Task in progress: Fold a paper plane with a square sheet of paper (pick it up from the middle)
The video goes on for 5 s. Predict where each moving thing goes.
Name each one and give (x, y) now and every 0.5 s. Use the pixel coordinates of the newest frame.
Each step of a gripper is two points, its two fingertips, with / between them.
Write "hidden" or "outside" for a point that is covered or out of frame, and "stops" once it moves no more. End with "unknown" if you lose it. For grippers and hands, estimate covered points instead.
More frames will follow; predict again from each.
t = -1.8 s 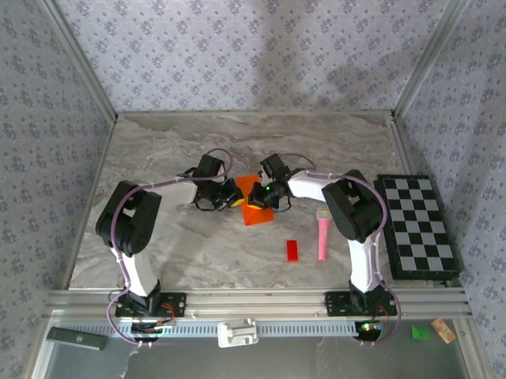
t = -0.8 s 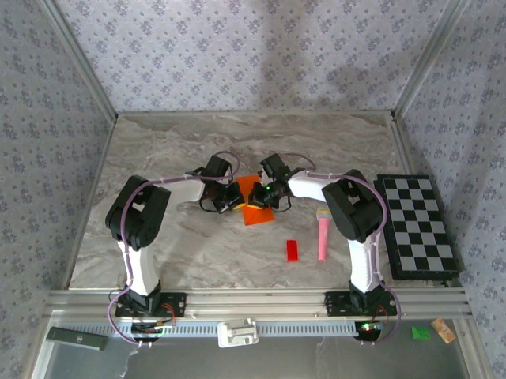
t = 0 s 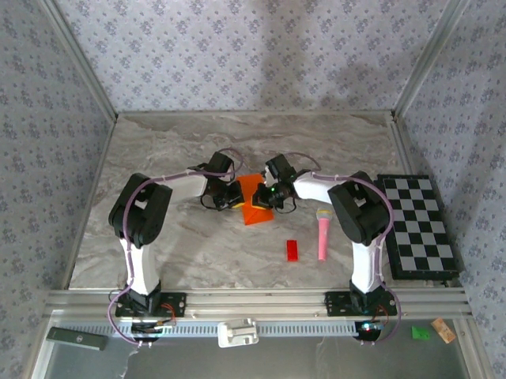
robot's left gripper: (241, 204)/(242, 204) (241, 203)/(241, 202) (240, 205)/(241, 204) (245, 214)/(245, 214) (245, 218)/(245, 218) (244, 220)/(244, 220) (234, 228)/(234, 228) (244, 216)/(244, 216) (245, 219)/(245, 219) (239, 225)/(239, 225) (244, 219)/(244, 219)

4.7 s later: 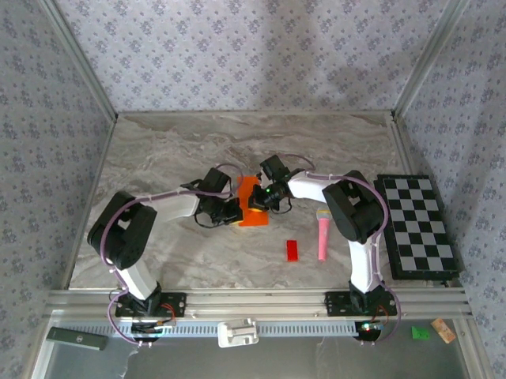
robot's left gripper: (242, 220)/(242, 220) (244, 219)/(244, 219) (243, 219)/(243, 219) (243, 219)/(244, 219) (243, 219)/(243, 219) (247, 206)/(248, 206) (246, 197)/(247, 196) (241, 204)/(241, 204) stops
robot's right gripper: (251, 208)/(251, 208) (251, 207)/(251, 207) (250, 206)/(251, 206) (250, 211)/(250, 211) (262, 199)/(262, 199) (275, 187)/(278, 188) (264, 194)/(271, 196) (259, 202)/(265, 205) (256, 203)/(262, 207) (253, 201)/(257, 204) (250, 199)/(252, 201)

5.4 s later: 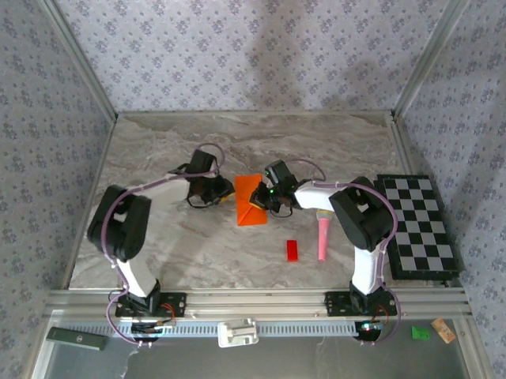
orange paper sheet: (250, 200) (245, 180) (237, 162) (236, 157) (229, 158) (214, 169) (209, 179) (213, 191) (218, 194) (223, 194) (228, 195)
robot's left gripper: (228, 196)/(233, 193) (211, 192)/(220, 174) (228, 177)/(233, 162) (231, 168)/(233, 162) (230, 168)/(230, 168) (208, 173)/(208, 173) (209, 185)/(210, 186) (220, 200)/(232, 199) (191, 182)/(205, 168) (170, 197)/(185, 177) (174, 198)/(188, 178)
robot's right gripper: (251, 201)/(252, 202) (246, 174)/(246, 174) (238, 161)/(239, 161) (239, 157)/(239, 157) (245, 157)/(250, 163) (276, 152)/(293, 160) (293, 163)/(311, 171) (298, 163)/(316, 173) (246, 178)/(261, 181) (210, 195)/(221, 194) (220, 199)/(230, 199)

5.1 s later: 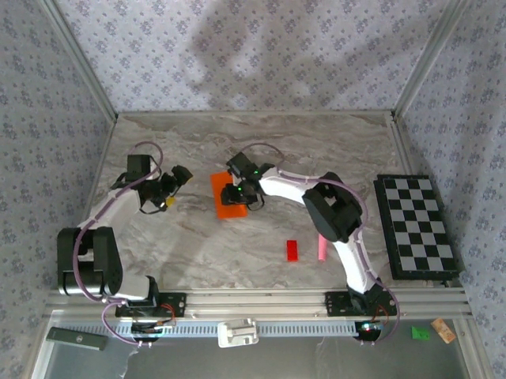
orange paper sheet: (229, 195) (247, 200) stops
robot's left gripper: (176, 198)/(190, 178) (202, 205)/(218, 188) (225, 210)/(235, 198) (231, 213)/(237, 207) (234, 212)/(238, 207) (237, 210)/(240, 206) (238, 206)/(241, 203) stops
robot's right gripper: (226, 202)/(237, 201) (246, 199)/(255, 201) (249, 201)/(255, 203) (251, 204)/(256, 206) (252, 204)/(256, 206) (252, 204)/(256, 206) (251, 204)/(256, 205) (250, 201)/(258, 203) (251, 195)/(266, 189) (245, 224)/(255, 209) (247, 222)/(255, 209)

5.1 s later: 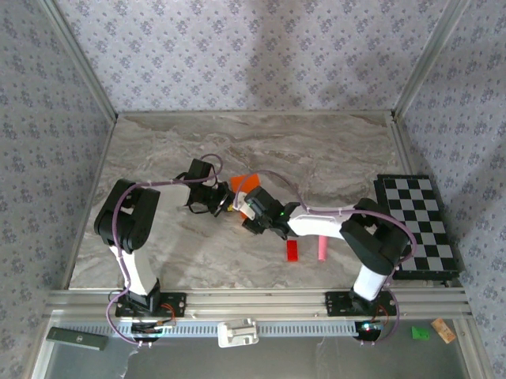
robot's left gripper: (240, 204)/(240, 204) (240, 204)/(240, 204) (229, 206)/(234, 200) (227, 188)/(232, 182) (234, 192)/(236, 191) stops
robot's right gripper: (247, 221)/(255, 208) (249, 216)/(253, 210) (246, 217)/(246, 217) (238, 217)/(238, 217) (237, 218)/(238, 218) (242, 213)/(242, 212) (247, 211)/(247, 211) stops

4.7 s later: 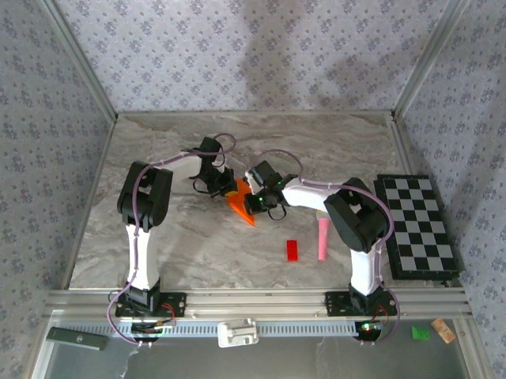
robot's left gripper: (236, 194)/(236, 194) (236, 194)/(236, 194) (236, 194)/(236, 194) (236, 194)/(236, 194) (236, 194)/(236, 194) (235, 191)/(237, 190) (230, 195)/(233, 190) (242, 201)/(242, 200) (241, 206)/(241, 206) (240, 209)/(240, 209) (239, 211)/(240, 210)

